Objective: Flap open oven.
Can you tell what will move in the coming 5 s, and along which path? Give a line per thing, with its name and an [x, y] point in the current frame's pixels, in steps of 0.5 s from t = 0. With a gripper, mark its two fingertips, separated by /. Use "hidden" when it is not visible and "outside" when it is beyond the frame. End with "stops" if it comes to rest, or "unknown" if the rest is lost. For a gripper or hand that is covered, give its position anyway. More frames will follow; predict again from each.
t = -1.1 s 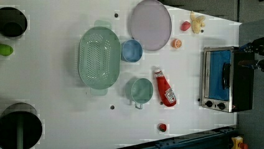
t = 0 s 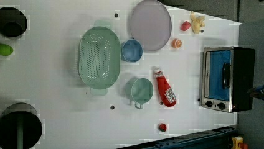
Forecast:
blue oven door with black handle: [219, 75] [219, 75] [219, 75] [219, 75] [219, 75] [219, 75] [217, 75] [210, 75] [203, 75] [197, 74] [197, 74]
black robot gripper: [247, 91]/[250, 95] [248, 86]/[249, 88] [248, 81]/[248, 83] [241, 78]/[241, 80] [226, 77]/[226, 79] [225, 78]/[225, 80] [222, 78]/[222, 80] [210, 77]/[210, 79] [199, 75]/[199, 78] [189, 75]/[189, 78] [191, 72]/[191, 74]

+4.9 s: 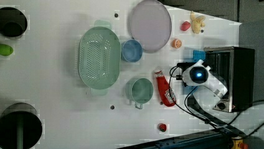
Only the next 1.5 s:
black robot gripper: [190, 74]/[190, 77] [193, 66]/[193, 68] [210, 69]/[211, 72] [223, 75]/[224, 79]

